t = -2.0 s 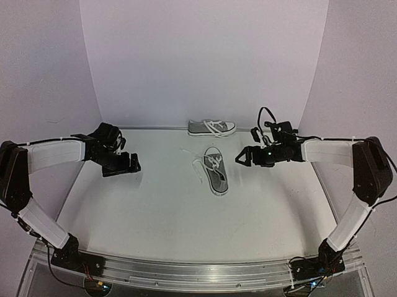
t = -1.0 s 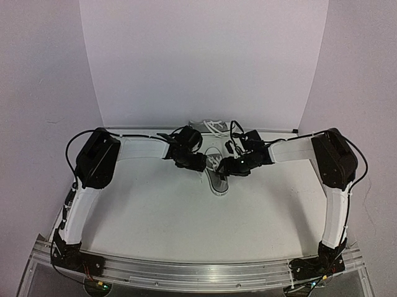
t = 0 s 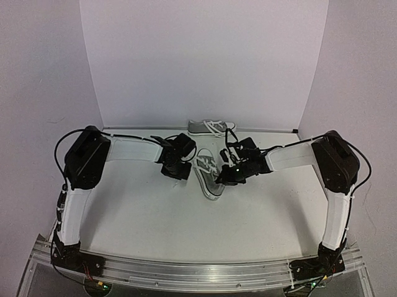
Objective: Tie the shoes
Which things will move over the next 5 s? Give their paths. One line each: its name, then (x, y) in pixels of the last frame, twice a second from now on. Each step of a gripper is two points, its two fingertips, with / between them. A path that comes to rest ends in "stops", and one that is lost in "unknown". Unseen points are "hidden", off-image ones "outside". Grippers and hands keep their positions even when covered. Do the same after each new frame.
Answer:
gray sneaker with white laces: (209, 174) (197, 190) (184, 208) (181, 211) stops
left gripper: (187, 179)/(187, 178) (166, 186)/(167, 184) (145, 193)/(145, 191) (137, 200)/(138, 197) (133, 207)/(133, 205) (129, 215)/(129, 213) (129, 216)/(129, 214) (130, 217)/(130, 215) (130, 217)/(130, 215) (132, 212)/(132, 210) (144, 206)/(144, 205)
right gripper: (217, 183)/(215, 181) (202, 203)/(198, 193) (185, 224)/(179, 206) (175, 220)/(169, 204) (165, 209)/(159, 197) (155, 198)/(150, 191) (154, 197)/(149, 191) (155, 197)/(149, 189) (159, 188)/(156, 184) (167, 151)/(165, 149) (199, 183)/(198, 180)

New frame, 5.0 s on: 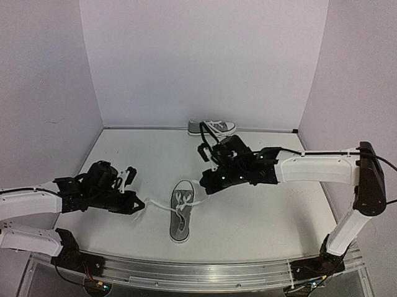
left gripper: (145, 206)/(145, 204) (135, 194)/(135, 192) (135, 203)/(135, 200) (145, 195)/(145, 193) (147, 188)/(147, 186) (147, 185)/(147, 183) (151, 183)/(151, 181) (171, 179)/(170, 178) (181, 178)/(181, 176) (178, 188)/(178, 186) (177, 194)/(177, 192)
right gripper: (202, 185)/(200, 183) (143, 165)/(142, 163) (148, 188)/(148, 186) (170, 197)/(168, 194) (178, 203)/(176, 200) stops

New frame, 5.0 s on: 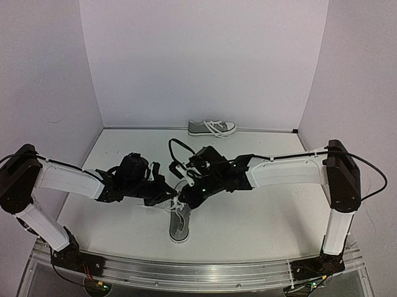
left gripper: (177, 194)/(177, 192) (176, 198)/(179, 197) (174, 201)/(178, 197) (174, 208)/(178, 203) (176, 215)/(179, 208) (179, 216)/(182, 210) (185, 216)/(186, 213) (185, 214)/(187, 211) stops
right gripper: (180, 202)/(178, 199) (179, 202)/(178, 200) (179, 201)/(177, 199) (179, 201)/(177, 198) (179, 200)/(177, 198) (181, 199)/(180, 196) (188, 199)/(187, 197) (190, 209)/(189, 207) (189, 212)/(189, 210) (187, 213)/(187, 210) (193, 213)/(193, 210)

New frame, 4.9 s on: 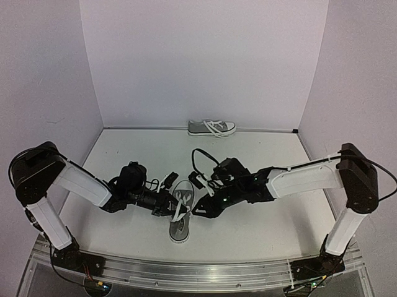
left gripper: (185, 212)/(187, 209) (184, 212)/(186, 209) (184, 213)/(186, 210) (184, 213)/(186, 210) (182, 210)/(184, 207) (165, 199)/(168, 196) (161, 207)/(167, 204) (157, 201)/(162, 197) (152, 193)/(157, 187) (145, 190)/(151, 184) (146, 200)/(151, 195)
right gripper: (192, 213)/(192, 211) (194, 213)/(198, 203) (190, 220)/(193, 209) (188, 216)/(189, 209) (188, 213)/(187, 210) (191, 214)/(191, 212) (192, 213)/(192, 210) (195, 215)/(195, 212) (195, 215)/(195, 213) (196, 215)/(196, 213) (198, 213)/(198, 211)

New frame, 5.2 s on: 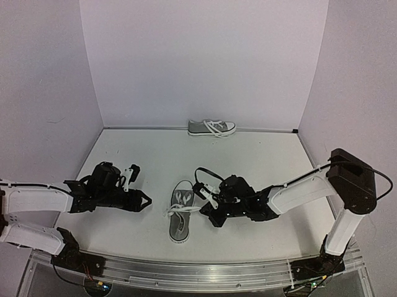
left gripper: (148, 205)/(152, 200) (159, 206)/(162, 203) (166, 208)/(169, 205) (168, 213)/(171, 209) (169, 212)/(172, 209) (161, 200)/(162, 198) (140, 191)/(140, 189) (134, 192)/(135, 189) (153, 206)/(155, 204) (169, 219)/(170, 217) (169, 216)/(170, 213)
right gripper: (200, 212)/(200, 210) (203, 215)/(203, 212) (204, 215)/(204, 213) (204, 216)/(204, 213) (204, 216)/(204, 213) (206, 213)/(206, 211) (218, 204)/(218, 202) (227, 205)/(227, 203) (218, 215)/(217, 213) (209, 221)/(208, 218) (209, 220)/(208, 218)

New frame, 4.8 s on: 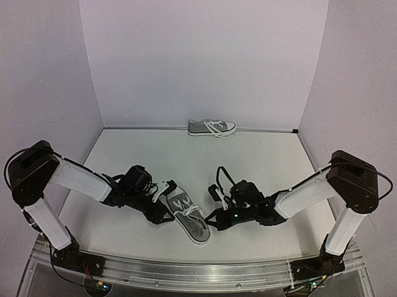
left gripper: (173, 220)/(174, 218) (165, 210)/(166, 208) (147, 188)/(147, 186) (139, 196)/(139, 193) (139, 204)/(140, 201) (135, 176)/(141, 170) (150, 196)/(161, 187) (155, 208)/(167, 204) (157, 211)/(167, 209) (164, 211)/(170, 209) (172, 202)/(175, 200)
right gripper: (207, 223)/(205, 220) (212, 218)/(211, 216) (224, 200)/(224, 198) (229, 205)/(229, 203) (223, 209)/(223, 207) (221, 188)/(221, 185) (204, 160)/(203, 158) (204, 163)/(203, 160) (215, 173)/(213, 170) (215, 171)/(215, 168) (213, 179)/(212, 176)

